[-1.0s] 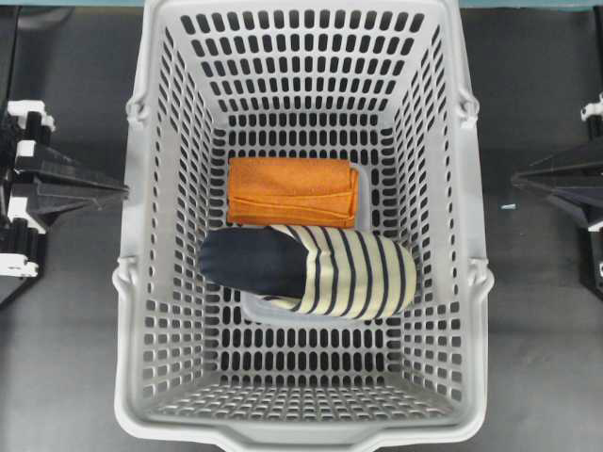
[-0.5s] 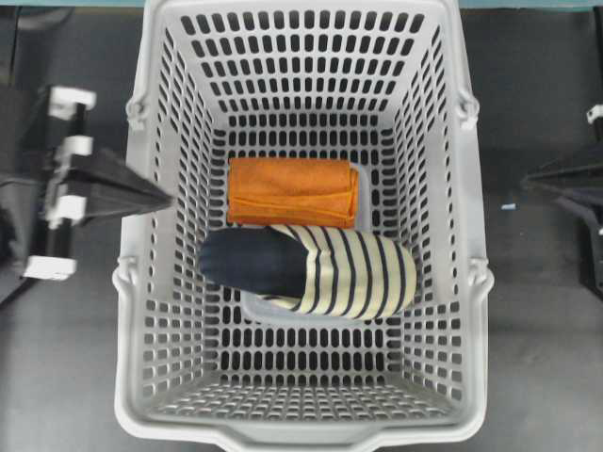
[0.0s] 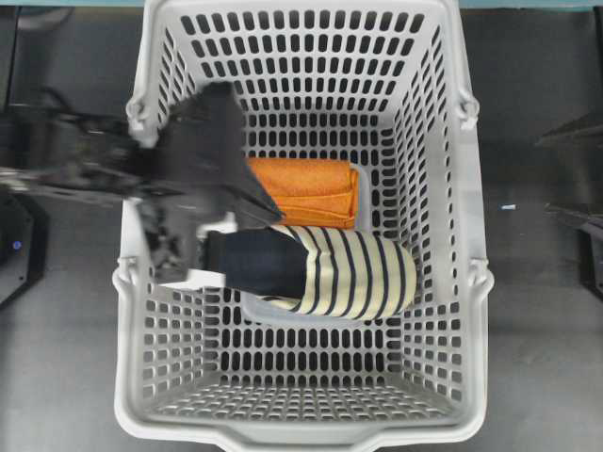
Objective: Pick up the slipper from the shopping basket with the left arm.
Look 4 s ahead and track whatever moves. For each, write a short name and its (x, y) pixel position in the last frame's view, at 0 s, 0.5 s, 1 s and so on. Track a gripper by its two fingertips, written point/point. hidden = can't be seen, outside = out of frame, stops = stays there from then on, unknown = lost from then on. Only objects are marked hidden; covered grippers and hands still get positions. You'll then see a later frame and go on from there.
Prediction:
striped slipper: (308, 270) (308, 270) (308, 270) (303, 267) (296, 258) (300, 247) (303, 236) stops
left gripper: (277, 209)/(283, 218) (293, 202)/(284, 283) (308, 226)/(301, 306) (303, 227)/(297, 297) (300, 218)/(294, 281) (301, 208)/(297, 271) (302, 198)/(301, 261) stops

